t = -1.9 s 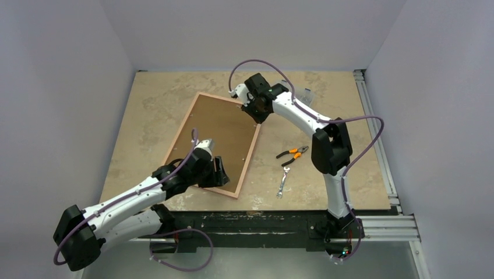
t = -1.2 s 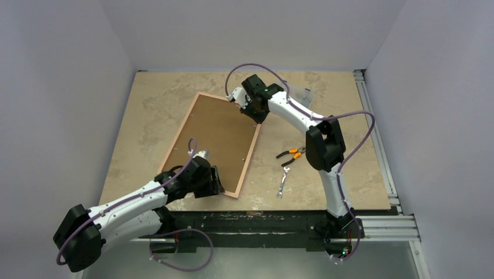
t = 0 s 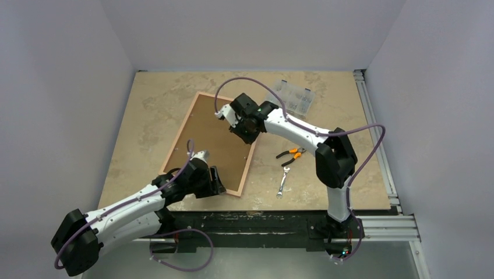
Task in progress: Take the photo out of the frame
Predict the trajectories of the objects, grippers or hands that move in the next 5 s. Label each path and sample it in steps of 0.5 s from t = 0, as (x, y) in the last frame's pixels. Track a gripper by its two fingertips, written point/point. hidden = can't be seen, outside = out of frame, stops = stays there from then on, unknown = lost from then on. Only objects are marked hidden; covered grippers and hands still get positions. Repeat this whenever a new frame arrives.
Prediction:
wooden picture frame: (216, 141) (216, 141) (216, 141) (216, 141) (216, 141) (216, 141) (216, 141) (216, 141) (214, 140) (204, 137) (204, 133)
small orange-handled screwdriver: hidden hidden hidden hidden hidden (285, 140) (294, 142) stops
robot's left gripper: (213, 192)/(225, 190) (212, 193)/(224, 191) (213, 192)/(224, 190) (212, 191)/(224, 189) (213, 182)/(225, 184) (238, 177)/(245, 179) (242, 175)/(249, 177) (243, 176)/(246, 177) (241, 175)/(244, 175) (240, 159)/(243, 158) (245, 141)/(257, 137)
robot's right gripper: (248, 141)/(250, 138) (248, 153)/(250, 150) (246, 158)/(247, 155) (242, 158)/(244, 154) (264, 134)/(267, 132) (284, 140)/(288, 139) (295, 145)/(298, 143) stops

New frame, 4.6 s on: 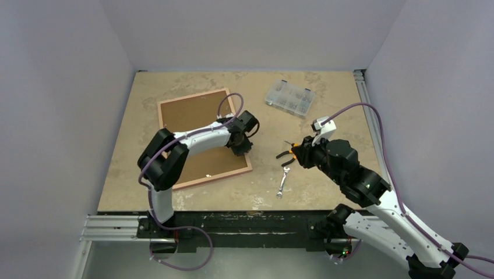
wooden picture frame: (202, 136) (205, 133) (205, 133) (205, 133) (202, 133) (179, 164) (189, 163) (201, 158) (208, 155) stops
small orange-handled screwdriver: (294, 145) (295, 145) (293, 146) (292, 146) (290, 147) (290, 148) (285, 150) (279, 154) hidden hidden hidden
robot's left gripper: (244, 153)/(247, 151) (239, 140)/(252, 137) (220, 169)/(234, 175) (213, 169)/(226, 176) (217, 172)/(223, 174) (227, 172)/(229, 172) (257, 161)/(259, 162) (248, 158)/(264, 159) (217, 177)/(232, 178) (216, 182)/(230, 182) (218, 182)/(232, 181)
robot's right gripper: (294, 147)/(297, 146) (294, 148)/(298, 146) (290, 149)/(294, 148) (291, 149)/(295, 147) (290, 150)/(293, 148) (290, 150)/(293, 148) (288, 151)/(291, 150) (287, 154)/(290, 152) (261, 165)/(264, 163) (257, 172)/(260, 169) (258, 169)/(261, 167)

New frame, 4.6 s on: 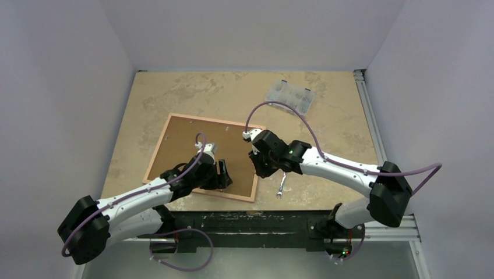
small orange-handled screwdriver: hidden hidden hidden hidden hidden hidden hidden hidden hidden (273, 153) (288, 155)
robot's left gripper: (217, 182)/(231, 181) (218, 182)/(232, 181) (216, 183)/(229, 183) (213, 186)/(227, 185) (213, 186)/(226, 185) (213, 186)/(226, 185) (212, 187)/(226, 186) (210, 186)/(226, 185) (208, 183)/(227, 186) (232, 185)/(245, 203) (243, 189)/(251, 201)
robot's right gripper: (258, 172)/(261, 170) (256, 167)/(259, 165) (257, 165)/(260, 163) (257, 160)/(260, 157) (253, 159)/(256, 157) (257, 159)/(260, 157) (257, 162)/(261, 159) (250, 161)/(253, 159) (254, 154)/(257, 152) (273, 158)/(277, 156) (286, 159)/(289, 157)

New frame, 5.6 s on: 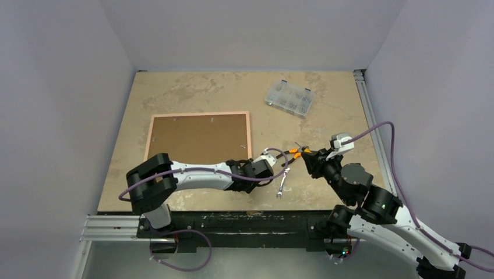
small orange-handled screwdriver: (303, 149) (307, 148) (303, 150) (299, 152) (287, 158) (275, 167) (274, 166) (272, 166) (270, 167) (259, 156) hidden
robot's left gripper: (243, 177)/(248, 183) (253, 154)/(255, 154) (241, 146)/(257, 149) (194, 148)/(214, 150) (197, 164)/(216, 162) (202, 173)/(222, 178) (208, 173)/(219, 176) (234, 161)/(236, 161) (244, 151)/(246, 151) (223, 170)/(235, 169) (223, 187)/(235, 186)
robot's right gripper: (303, 152)/(306, 151) (305, 152)/(309, 151) (302, 153)/(306, 152) (298, 154)/(302, 153) (280, 164)/(284, 162) (273, 170)/(276, 168) (273, 169)/(276, 166) (273, 169)/(276, 167) (274, 169)/(277, 167) (260, 167)/(263, 165) (254, 161)/(257, 160)

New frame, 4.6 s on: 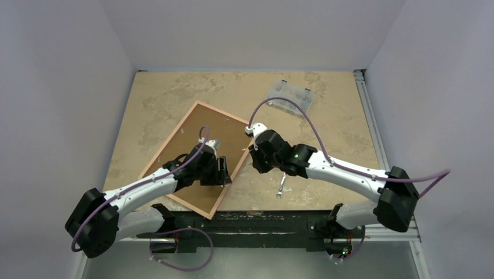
robot's left gripper: (218, 181)/(230, 181) (224, 187)/(236, 187) (226, 188)/(237, 188) (236, 184)/(248, 184) (221, 173)/(235, 174) (217, 190)/(230, 191) (219, 189)/(232, 190) (218, 189)/(231, 190) (217, 189)/(231, 190) (204, 175)/(220, 174) (203, 176)/(219, 174)
robot's right gripper: (255, 164)/(258, 162) (255, 162)/(258, 160) (249, 153)/(252, 151) (254, 145)/(257, 144) (256, 150)/(260, 149) (246, 146)/(250, 144) (246, 144)/(250, 142) (247, 139)/(250, 137) (242, 138)/(245, 136) (239, 166)/(242, 164) (239, 178)/(242, 176)

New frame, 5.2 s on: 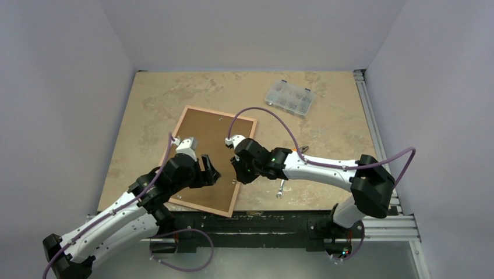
wooden picture frame: (206, 158) (206, 158) (206, 158) (206, 158) (206, 158) (206, 158) (206, 157) (203, 152) (199, 143) stops
small orange-handled screwdriver: hidden hidden hidden (263, 154) (269, 158) (278, 164) (285, 161) (287, 162) (286, 161) hidden hidden
robot's left gripper: (203, 176)/(219, 174) (203, 177)/(219, 175) (203, 177)/(218, 175) (215, 181)/(230, 181) (237, 174)/(247, 174) (243, 167)/(251, 169) (241, 165)/(248, 166) (239, 154)/(242, 155) (234, 140)/(241, 141) (190, 117)/(211, 117) (121, 161)/(145, 157)
robot's right gripper: (239, 178)/(242, 176) (238, 178)/(241, 176) (235, 177)/(238, 174) (252, 156)/(256, 154) (271, 165)/(275, 163) (275, 165)/(279, 163) (284, 160)/(288, 159) (285, 161)/(289, 160) (283, 161)/(287, 160) (264, 157)/(268, 156) (217, 161)/(220, 159)

